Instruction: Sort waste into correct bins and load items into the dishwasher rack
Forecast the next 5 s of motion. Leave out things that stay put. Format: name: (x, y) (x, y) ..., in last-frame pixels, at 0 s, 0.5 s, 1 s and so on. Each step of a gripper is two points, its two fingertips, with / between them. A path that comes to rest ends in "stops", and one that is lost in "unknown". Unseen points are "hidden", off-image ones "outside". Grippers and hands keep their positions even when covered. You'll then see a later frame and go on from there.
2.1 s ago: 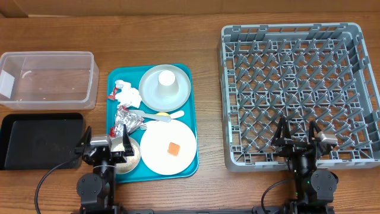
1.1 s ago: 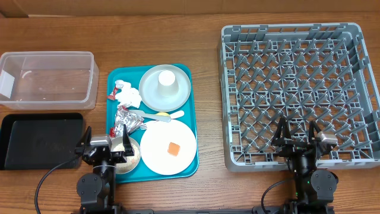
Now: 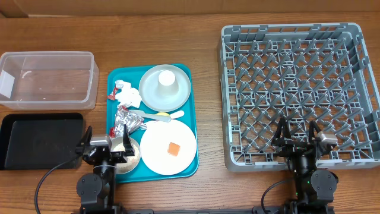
robot's left gripper: (92, 127)/(125, 125) (129, 127)/(145, 129) (114, 140)/(137, 142) (109, 154)/(134, 139) (103, 170)/(130, 150) (106, 156)/(135, 141) (119, 159)/(150, 148) (124, 151)/(151, 142) (126, 156)/(151, 147) (136, 157)/(148, 153) (136, 158)/(144, 155)

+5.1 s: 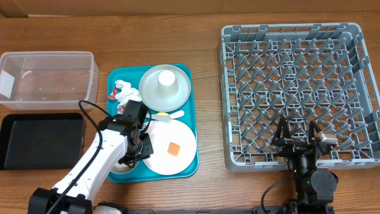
small grey bowl: (121, 156) (121, 159) (118, 153) (85, 140) (58, 130) (48, 127) (47, 128) (44, 127) (41, 126) (40, 125) (41, 122)
white rice: (123, 157) (121, 161) (119, 156) (86, 141) (60, 131) (50, 130) (49, 132) (48, 136) (47, 140) (50, 144) (54, 144)
robot's left gripper: (136, 158)/(143, 156) (138, 157)/(139, 157) (135, 148)/(135, 148) (101, 123)/(101, 122) (60, 118)/(60, 118) (56, 111)/(56, 111) (42, 118)/(42, 118) (35, 115)/(35, 115) (35, 121)/(35, 121) (37, 121)/(37, 121) (34, 118)/(34, 118)

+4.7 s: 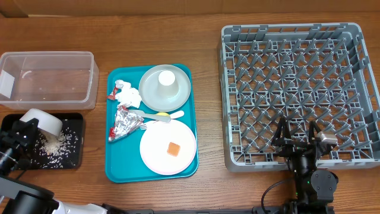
small grey bowl: (41, 124) (42, 120) (37, 127) (40, 128) (31, 128) (60, 130) (94, 139) (116, 147) (116, 151) (120, 151) (121, 150)
robot's left gripper: (36, 120)/(36, 120) (34, 119)/(34, 119) (31, 125)/(31, 125) (33, 126)/(33, 126) (31, 125)/(31, 125) (69, 120)/(69, 120) (105, 127)/(105, 127) (133, 142)/(133, 142) (132, 146)/(132, 146) (128, 147)/(137, 143) (123, 137)/(132, 134)

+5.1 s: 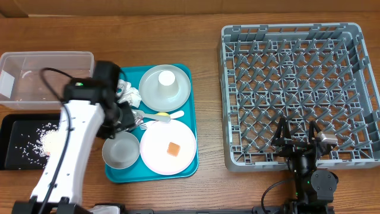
robot's left gripper: (112, 132)/(129, 124) (79, 137)/(107, 116) (107, 130)/(136, 117) (103, 134)/(133, 122) (105, 135)/(136, 123) (73, 114)/(103, 94) (56, 114)/(83, 90) stops
robot's right gripper: (282, 118)/(311, 121) (282, 118)/(311, 121) (282, 118)/(311, 121) (282, 118)/(311, 121) (283, 118)/(312, 121) (283, 120)/(304, 111) (282, 135)/(304, 110) (258, 76)/(276, 43) (171, 88)/(187, 60) (137, 113)/(158, 89) (131, 129)/(151, 106)

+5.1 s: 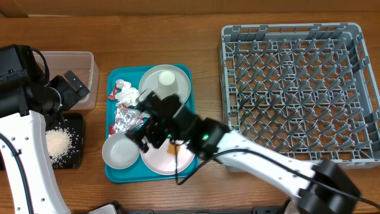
small grey bowl: (121, 150) (121, 150) (121, 150) (121, 150) (121, 152) (120, 154) (124, 153) (139, 123) (204, 70) (290, 43) hidden
robot's right gripper: (127, 135)/(147, 113) (122, 145)/(145, 126) (133, 145)/(150, 136) (131, 158)/(147, 149) (135, 155)/(143, 151) (137, 153)/(140, 151) (142, 145)/(142, 145) (151, 120)/(151, 120) (225, 65)/(225, 65) (332, 51)/(332, 51) (364, 55)/(364, 55)

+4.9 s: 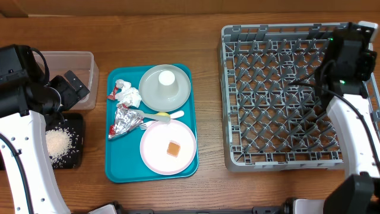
small grey bowl: hidden (331, 57) (316, 58) (308, 49) (325, 55) (324, 63) (314, 59) (313, 61) hidden (313, 61) (313, 61)
robot's right gripper: (368, 54)/(368, 54) (339, 59)/(339, 59) (320, 57)/(320, 57) (316, 45)/(316, 45) (334, 50)/(334, 50) (328, 56)/(328, 56) (309, 54)/(311, 53) (287, 78)/(305, 71) (287, 11)/(303, 14) (346, 44)/(346, 44) (305, 49)/(305, 49)

